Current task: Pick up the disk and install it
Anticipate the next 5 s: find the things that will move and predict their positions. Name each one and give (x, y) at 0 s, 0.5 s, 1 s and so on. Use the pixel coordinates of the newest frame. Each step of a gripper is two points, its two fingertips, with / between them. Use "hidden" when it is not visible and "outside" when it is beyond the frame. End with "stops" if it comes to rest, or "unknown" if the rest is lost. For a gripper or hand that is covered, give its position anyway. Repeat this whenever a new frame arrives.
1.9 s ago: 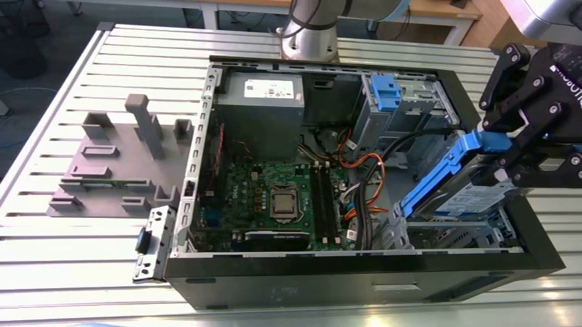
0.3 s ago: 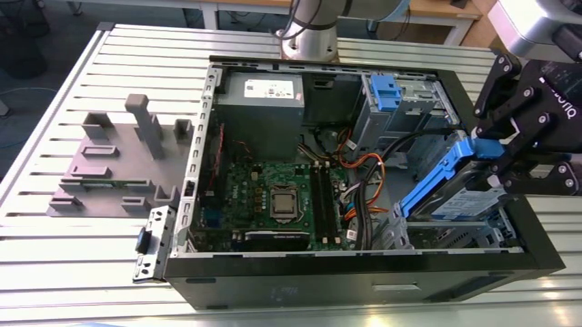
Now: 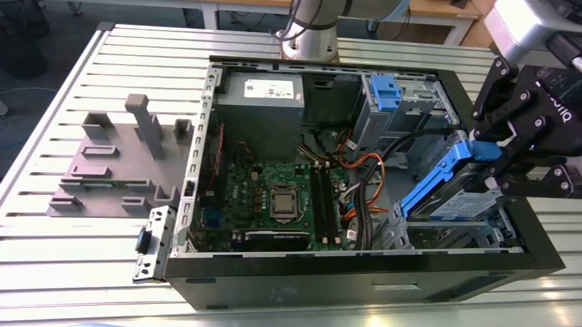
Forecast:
hard disk in blue caddy: (451, 192) (449, 194) (446, 196) (445, 197) (444, 198) (443, 200) (442, 201) (433, 211) (431, 219) stops
black two-finger gripper: (460, 169)/(467, 186) (456, 173)/(461, 190) (453, 176)/(459, 192) (452, 177)/(458, 194) (451, 178)/(458, 195) (451, 178)/(457, 195) (450, 179)/(457, 196) (450, 179)/(457, 196) (450, 179)/(457, 196) (451, 180)/(456, 191) (452, 181)/(454, 185)

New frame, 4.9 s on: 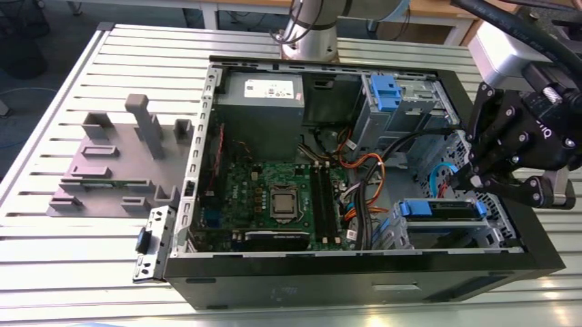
black two-finger gripper: (452, 181)/(454, 185) (452, 181)/(453, 185) (451, 181)/(453, 185) (451, 181)/(453, 185) (452, 182)/(454, 187) (453, 183)/(454, 188) (453, 184)/(455, 189) (456, 185)/(458, 190) (459, 185)/(461, 191) (462, 186)/(465, 191) (466, 186)/(468, 192)

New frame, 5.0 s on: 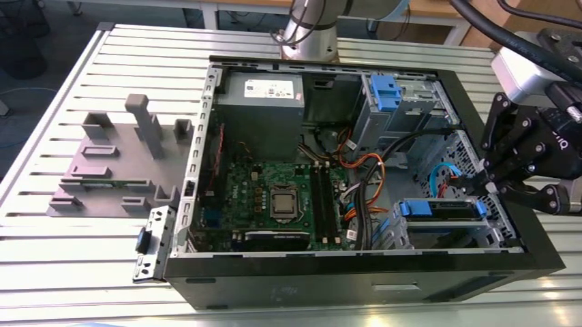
black two-finger gripper: (466, 186)/(468, 192) (467, 187)/(470, 192) (469, 188)/(472, 193) (471, 188)/(474, 193) (473, 188)/(476, 193) (474, 188)/(477, 194) (475, 189)/(477, 194) (475, 189)/(478, 195) (475, 189)/(479, 196) (475, 188)/(479, 198) (474, 186)/(480, 201)

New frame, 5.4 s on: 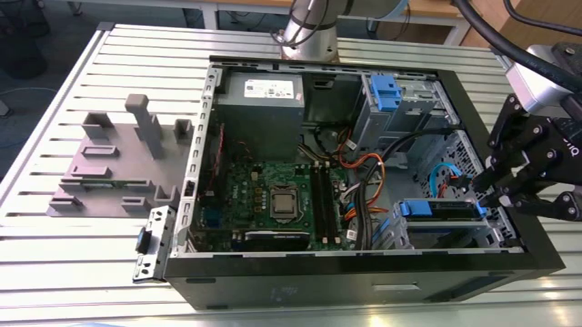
black two-finger gripper: (473, 184)/(481, 203) (470, 176)/(485, 210) (470, 176)/(485, 210) (471, 176)/(485, 210) (472, 176)/(486, 210) (473, 177)/(487, 210) stops

